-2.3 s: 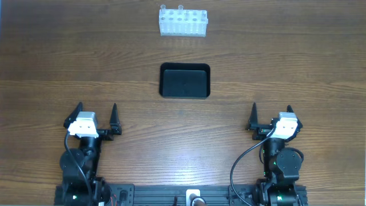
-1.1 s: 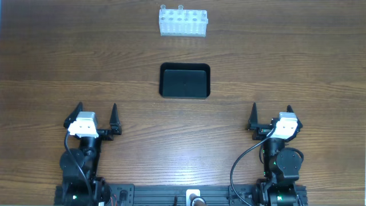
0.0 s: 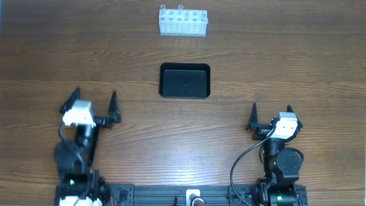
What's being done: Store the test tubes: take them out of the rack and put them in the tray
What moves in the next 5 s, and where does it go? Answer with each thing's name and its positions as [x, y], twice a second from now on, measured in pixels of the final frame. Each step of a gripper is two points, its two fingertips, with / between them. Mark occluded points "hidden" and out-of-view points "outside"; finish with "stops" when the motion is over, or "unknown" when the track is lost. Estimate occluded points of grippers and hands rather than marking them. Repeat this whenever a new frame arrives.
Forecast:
robot's left gripper: [80, 87]/[113, 90] [108, 17]/[139, 23] [146, 1]/[172, 3] [148, 2]/[172, 4] [153, 3]/[174, 5] [158, 7]/[170, 7] [161, 6]/[167, 6] [163, 6]/[166, 6] [164, 5]/[167, 5] outside [164, 20]/[168, 20]

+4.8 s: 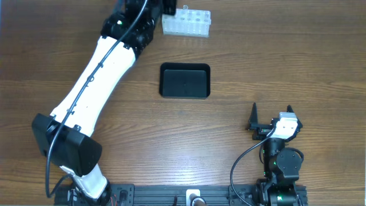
clear test tube: hidden hidden [174, 76] [171, 81] [169, 82] stops
robot's left gripper: outside [176, 51]/[179, 50] [173, 65]/[176, 64] [169, 67]/[174, 67] [168, 54]/[179, 54] outside [167, 1]/[180, 6] [171, 4]/[183, 10] [174, 4]/[186, 10] outside/[190, 4] [182, 3]/[188, 6]

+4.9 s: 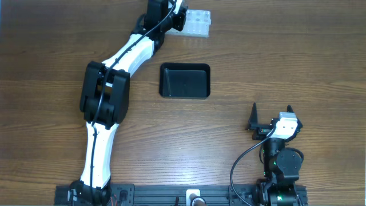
clear test tube: hidden hidden hidden hidden hidden hidden [174, 47] [178, 70] [174, 77] [175, 80] [175, 82]
robot's left gripper: [181, 2]/[188, 6] [186, 3]/[189, 5] [186, 3]/[189, 4] [186, 3]/[189, 4] outside/[188, 1] outside [171, 37]/[175, 37] [176, 56]/[179, 56] [173, 60]/[176, 60] [174, 65]/[177, 65] [171, 65]/[178, 64]

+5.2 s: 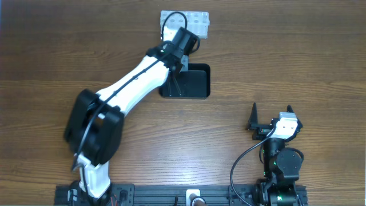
robot's left gripper: [166, 58]/[178, 57] [96, 2]/outside [74, 58]/[103, 54] [74, 90]/[105, 87] [84, 103]/[114, 101] stops
robot's right gripper: [256, 104]/[288, 106] [256, 104]/[288, 106] [256, 104]/[288, 106] [256, 104]/[288, 106] [256, 104]/[288, 106] [256, 104]/[288, 106] [256, 104]/[288, 106] [257, 102]/[289, 104] [256, 104]/[288, 106] [259, 99]/[291, 103] [246, 56]/[278, 55]

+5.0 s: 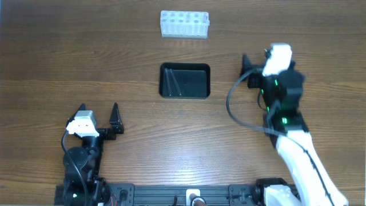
clear test tube: [188, 27] [188, 27] hidden hidden hidden hidden hidden hidden hidden hidden [188, 51]
robot's right gripper: [246, 56]/[278, 55] [190, 35]/[218, 28] [173, 22]/[199, 18] [171, 15]/[195, 14] [176, 15]/[195, 14] [181, 16]/[193, 15] [185, 16]/[191, 16] [186, 16]/[190, 16] [187, 16]/[189, 15] outside [193, 24]/[195, 24]

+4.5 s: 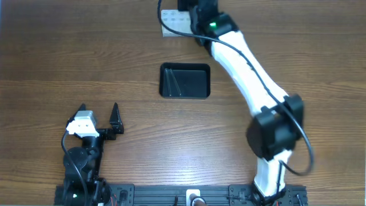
clear test tube: hidden [188, 51] [186, 61] [183, 77] [181, 83] stops
robot's right gripper: outside [193, 24]/[195, 24] [181, 54]/[182, 54] [178, 66]/[182, 65] [178, 70]/[185, 69] [171, 29]/[198, 23] [188, 11]/[214, 8] [192, 12]/[218, 9] [197, 14]/[215, 12] [202, 13]/[211, 12] [205, 13]/[209, 12]

